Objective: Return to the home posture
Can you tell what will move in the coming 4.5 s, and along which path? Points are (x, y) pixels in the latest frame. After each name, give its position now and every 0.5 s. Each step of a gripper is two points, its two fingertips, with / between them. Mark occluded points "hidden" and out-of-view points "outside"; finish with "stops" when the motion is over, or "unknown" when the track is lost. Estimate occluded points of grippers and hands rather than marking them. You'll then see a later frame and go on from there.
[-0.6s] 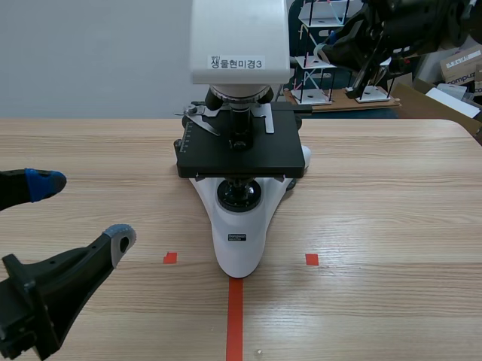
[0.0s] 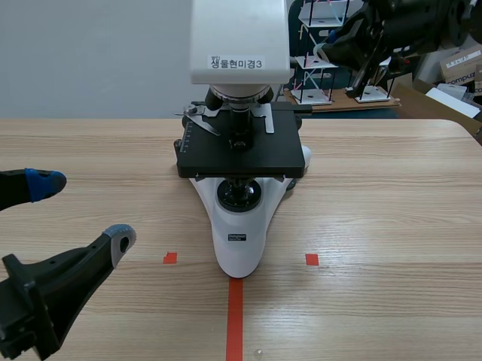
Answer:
robot's right gripper: (326, 47)/(326, 46) (341, 70)/(360, 46) (414, 111)/outside (408, 207)/outside (383, 222)/(462, 175) (382, 213)/(462, 166) (388, 212)/(469, 165) (388, 219)/(466, 171) (387, 223)/(465, 172) (387, 223)/(465, 172)

